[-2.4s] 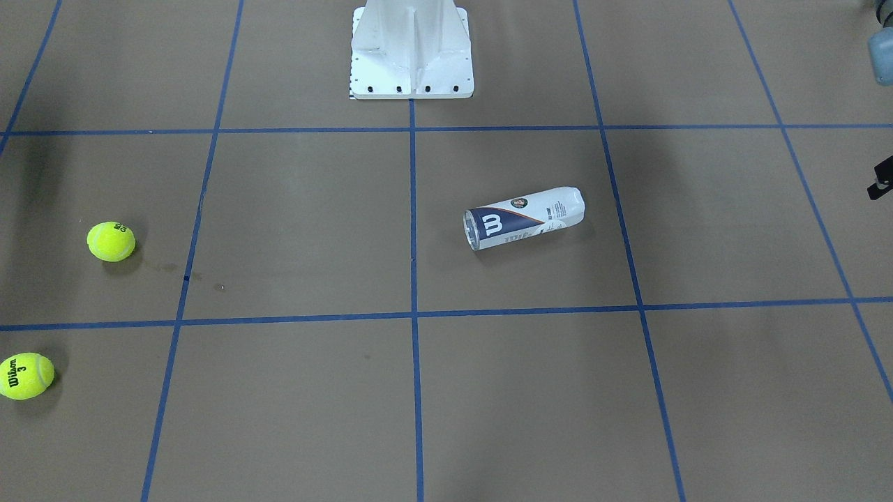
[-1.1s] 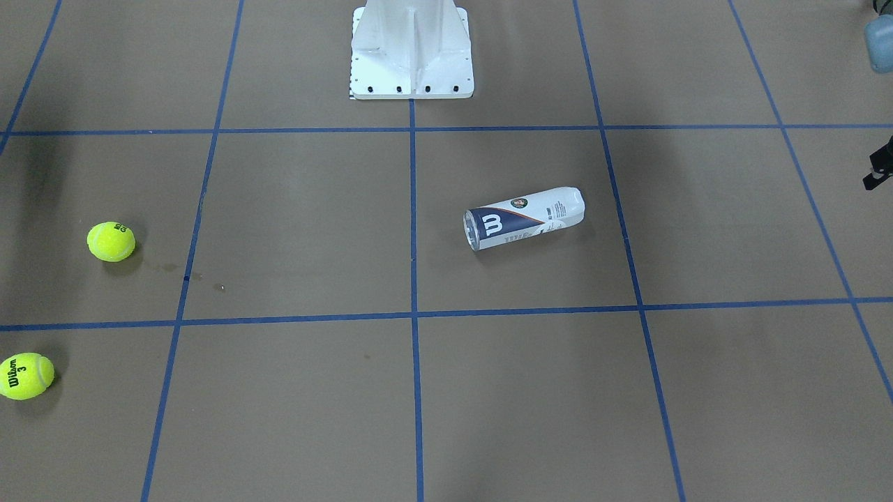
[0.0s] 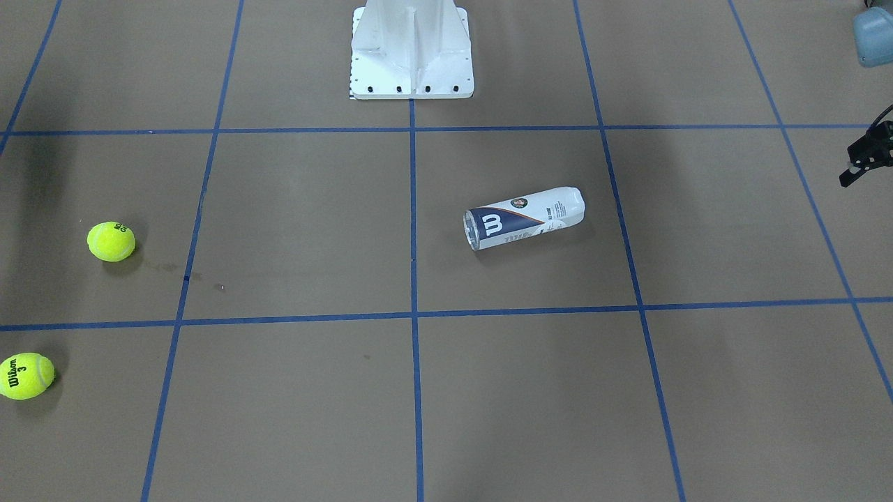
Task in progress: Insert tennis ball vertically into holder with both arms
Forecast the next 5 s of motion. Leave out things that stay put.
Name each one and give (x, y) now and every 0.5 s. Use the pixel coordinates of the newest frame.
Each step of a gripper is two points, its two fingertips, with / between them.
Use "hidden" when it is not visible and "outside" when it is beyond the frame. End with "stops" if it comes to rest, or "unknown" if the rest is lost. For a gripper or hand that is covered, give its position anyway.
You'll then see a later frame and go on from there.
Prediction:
robot's left gripper: outside/(841, 186) (852, 214)/(798, 192) (710, 240)/(664, 204) (614, 239)/(578, 196) (559, 234)/(527, 192) (513, 222)/(487, 180) (481, 237)/(458, 195) (482, 242)/(462, 201) (481, 243)/(463, 202) (484, 246)/(466, 206) (482, 249)/(466, 209)

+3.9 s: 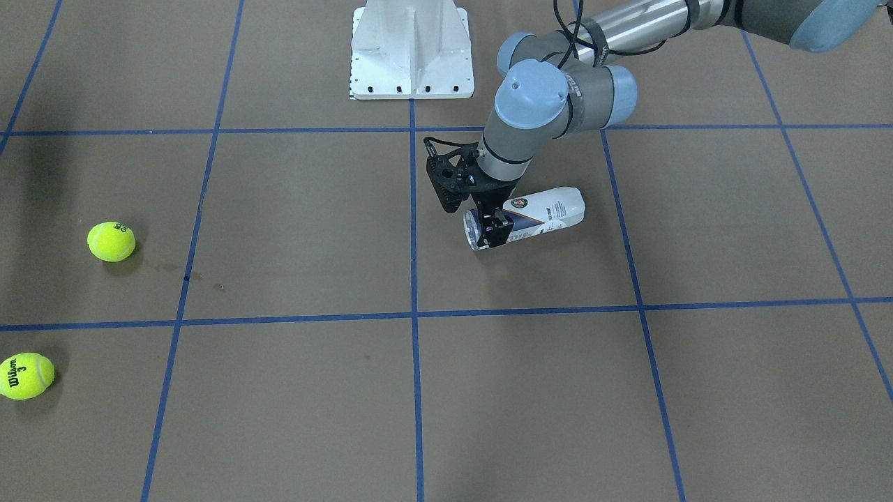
clear Wilson tennis ball can: (523, 219) (523, 219) (523, 219) (521, 218) (508, 212) (495, 206) (452, 206) (407, 207) (389, 206) (396, 206) (403, 205)
robot's left gripper: (481, 242)/(462, 201) (484, 246)/(466, 205) (483, 248)/(466, 209) (483, 250)/(467, 210) (481, 248)/(468, 215) (465, 236)/(451, 201) (423, 218)/(403, 180) (398, 225)/(374, 181) (389, 212)/(364, 168) (401, 199)/(376, 156) (417, 206)/(393, 166)

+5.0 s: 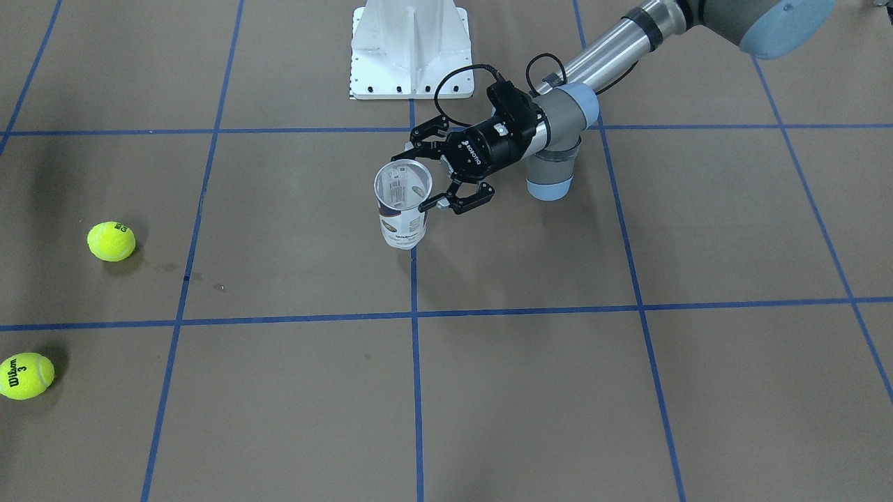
robot's left gripper: (417, 206)/(393, 166) (416, 199)/(392, 162) (424, 198)/(401, 163) (422, 193)/(399, 158) (417, 188)/(395, 153) (422, 186)/(395, 142) (425, 182)/(398, 137) (434, 177)/(407, 132) (447, 180)/(421, 134) (441, 178)/(416, 134) (433, 181)/(408, 137)

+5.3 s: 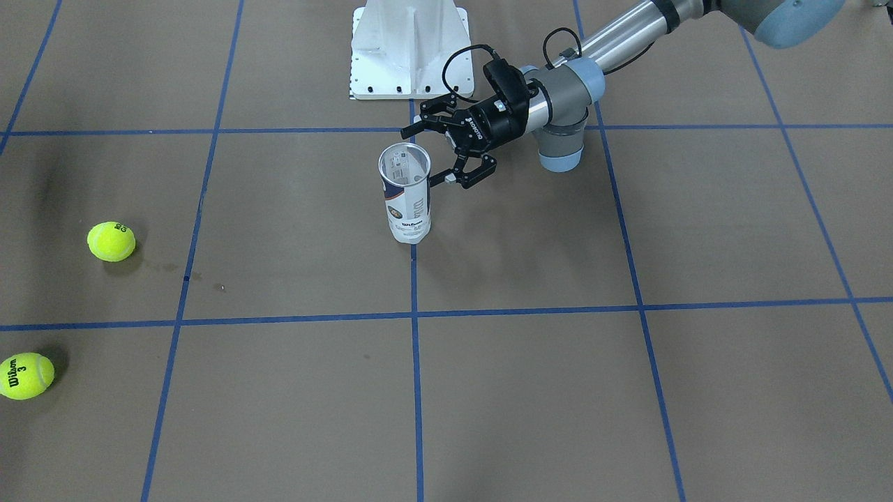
yellow tennis ball: (112, 241) (112, 241) (112, 241) (112, 241) (112, 241) (112, 241) (112, 241) (113, 241) (114, 241) (157, 234) (231, 221)
robot's right gripper: outside (45, 214)/outside (88, 207)/(34, 223) (104, 206)/(51, 222) (108, 206)/(55, 223) (125, 213)/(72, 230) (131, 226)/(77, 241) (133, 228)/(80, 243) (130, 232)/(94, 242) (159, 230)/(123, 239) (242, 221)/(206, 227)

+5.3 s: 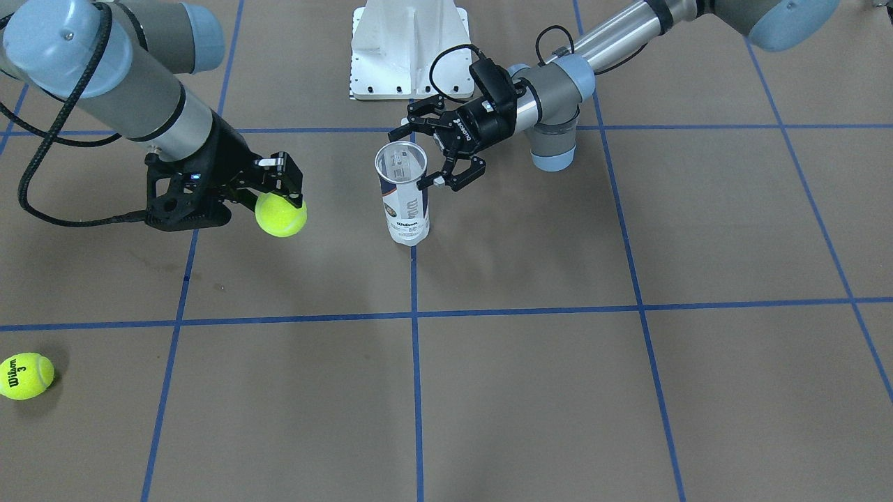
yellow tennis ball: (280, 212) (324, 192) (367, 171) (393, 171) (401, 193) (408, 215) stops
robot's right gripper: (297, 204)/(261, 208) (364, 173)/(326, 177) (403, 156)/(365, 159) (412, 144)/(375, 148) (414, 143)/(372, 147) (420, 139)/(365, 145) (387, 150)/(332, 154) (243, 215)/(187, 218) (101, 289)/(41, 289) (57, 345)/outside (53, 368)/outside

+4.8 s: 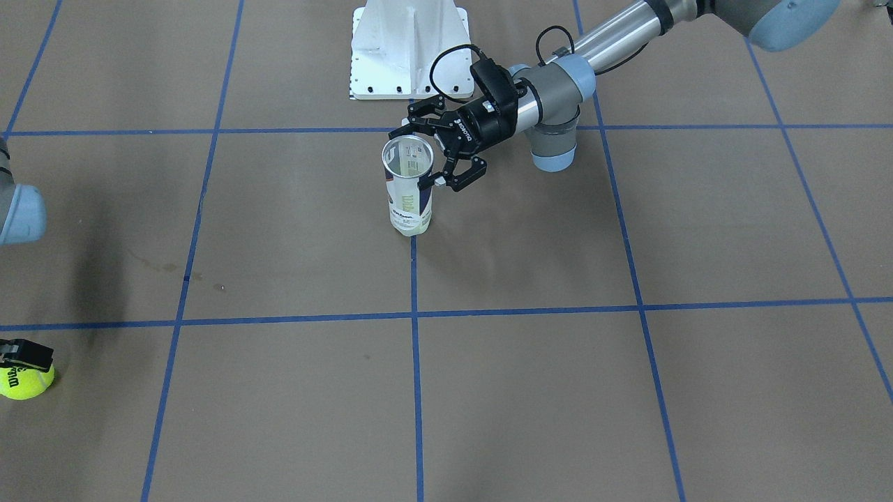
yellow Wilson tennis ball: (25, 375) (25, 375) (29, 371) (61, 346) (194, 254) (318, 172) (372, 147) (392, 150) (409, 156) (409, 185) (409, 192)
robot's right gripper: (51, 364)/outside (58, 370)/outside (58, 372)/(4, 372) (81, 351)/(35, 351) (259, 230)/(221, 225) (367, 155)/(329, 151) (410, 140)/(371, 138) (426, 145)/(388, 143) (435, 146)/(385, 143) (434, 145)/(380, 142) (404, 151)/(350, 145)

